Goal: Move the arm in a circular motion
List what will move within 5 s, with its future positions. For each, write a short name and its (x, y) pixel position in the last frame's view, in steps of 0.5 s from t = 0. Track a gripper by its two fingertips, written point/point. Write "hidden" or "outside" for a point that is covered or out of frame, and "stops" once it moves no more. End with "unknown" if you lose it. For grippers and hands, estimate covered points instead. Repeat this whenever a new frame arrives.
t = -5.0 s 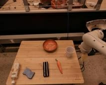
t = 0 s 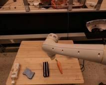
robot's right gripper: (53, 61)/(48, 53) (52, 59)/(46, 50) (50, 56)/(45, 48) (49, 51)/(46, 47) (46, 48)/(46, 48) (52, 48)/(51, 47) (51, 47)/(51, 47) (54, 47)/(54, 45) (58, 46)/(57, 45) (57, 47)/(56, 47) (55, 49)/(54, 48)

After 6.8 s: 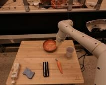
robot's right gripper: (59, 51)/(56, 42) (64, 53)/(62, 43) (67, 57)/(65, 47) (65, 61)/(64, 51) (59, 64)/(59, 53) (51, 62)/(50, 51) (49, 57)/(47, 47) (48, 53)/(46, 44) (49, 50)/(47, 42) (52, 47)/(50, 39) (56, 47)/(55, 39)

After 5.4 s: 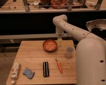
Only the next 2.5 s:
robot's right gripper: (60, 48)/(58, 40) (64, 50)/(63, 41) (71, 57)/(70, 47) (69, 61)/(68, 50) (58, 62)/(57, 50) (49, 61)/(47, 49)

